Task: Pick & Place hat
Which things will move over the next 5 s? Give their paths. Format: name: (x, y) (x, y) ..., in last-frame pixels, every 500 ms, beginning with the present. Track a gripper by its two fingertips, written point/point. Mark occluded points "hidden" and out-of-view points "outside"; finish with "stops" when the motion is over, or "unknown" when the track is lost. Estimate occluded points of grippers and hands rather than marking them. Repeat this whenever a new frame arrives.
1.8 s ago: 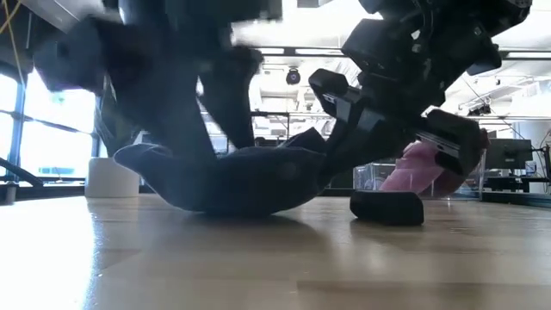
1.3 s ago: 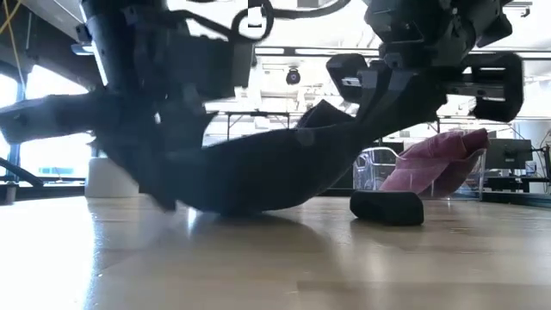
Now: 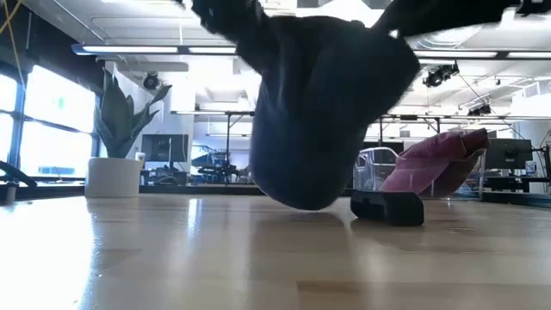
navy blue baseball cap: (327, 105) (320, 108) (319, 111) (322, 108) (327, 108) (343, 79) hidden hidden hidden hidden hidden
small dark teal case: (387, 208) (387, 208) (388, 208) (389, 208) (394, 208) (409, 203) (428, 201) (446, 204) (464, 207) stops
robot's left gripper: (278, 54)/(278, 54) (293, 32)/(293, 32) (292, 37)/(292, 37) (287, 14)/(287, 14) (289, 21)/(289, 21) (292, 31)/(286, 24) (254, 75)/(247, 69) (277, 92)/(278, 91) (273, 86)/(281, 87) (288, 61)/(301, 63) (296, 45)/(310, 48)
robot's right gripper: (398, 40)/(373, 35) (373, 37)/(354, 49) (353, 76)/(341, 86) (383, 37)/(347, 73) (392, 1)/(348, 44) (369, 0)/(367, 2) outside outside outside stops

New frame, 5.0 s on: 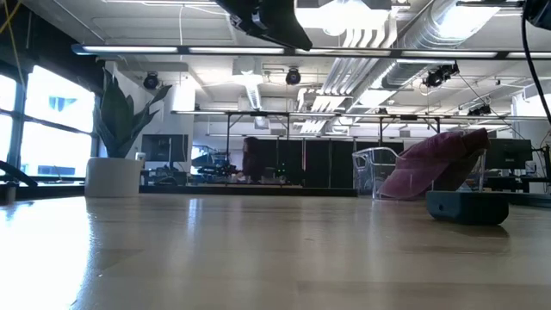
robot's left gripper: (296, 45)/(310, 48) (364, 17)/(368, 6) outside outside outside outside outside outside outside outside outside

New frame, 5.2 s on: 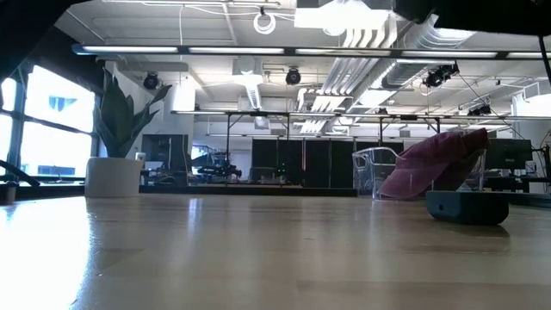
navy blue baseball cap: hidden hidden hidden (542, 108) (540, 108) (534, 109) (527, 110) (527, 107) stops
clear plastic bin: hidden hidden hidden (544, 151) (543, 153) (536, 161) (528, 165) stops
robot's left gripper: outside (539, 37)/(539, 37) (535, 40)/(535, 40) outside (524, 43)/(524, 43) outside outside (528, 48)/(528, 48) outside (524, 55)/(525, 55) (513, 77)/(513, 77)

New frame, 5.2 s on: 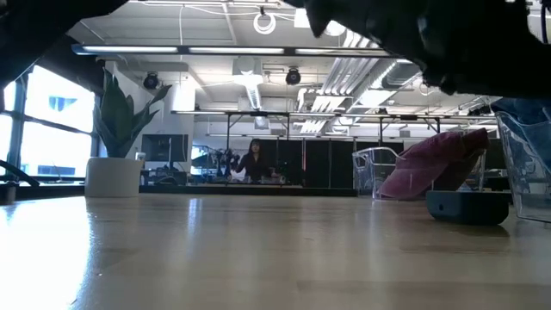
navy blue baseball cap: (528, 105) (528, 105) (528, 105) (528, 105) (529, 105) (534, 102) (537, 100) (539, 100) hidden hidden hidden
clear plastic bin: (529, 166) (529, 166) (529, 166) (529, 166) (530, 165) (537, 159) (540, 156) (541, 155) hidden hidden hidden
robot's left gripper: outside outside outside outside outside outside outside outside outside (377, 85)/(377, 85) (373, 87)/(373, 87)
robot's right gripper: outside outside outside outside outside outside outside (482, 108)/(482, 108) (544, 127)/(544, 127) (451, 76)/(450, 76) (419, 56)/(419, 56)

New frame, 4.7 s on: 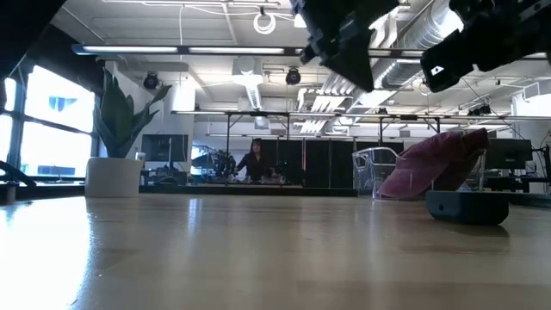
robot's left gripper: (373, 86)/(373, 86) (356, 98)/(356, 98) (270, 105)/(270, 105) (190, 77)/(190, 77) (142, 89)/(142, 89) (146, 90)/(146, 90) (147, 100)/(147, 100) stops
robot's right gripper: (426, 57)/(426, 57) (418, 68)/(418, 68) (409, 97)/(409, 97) (407, 101)/(407, 101) (408, 102)/(408, 102) (409, 113)/(409, 113) (409, 113)/(409, 113) (410, 84)/(410, 84) (439, 67)/(439, 67) (431, 82)/(431, 82) (434, 78)/(434, 78)

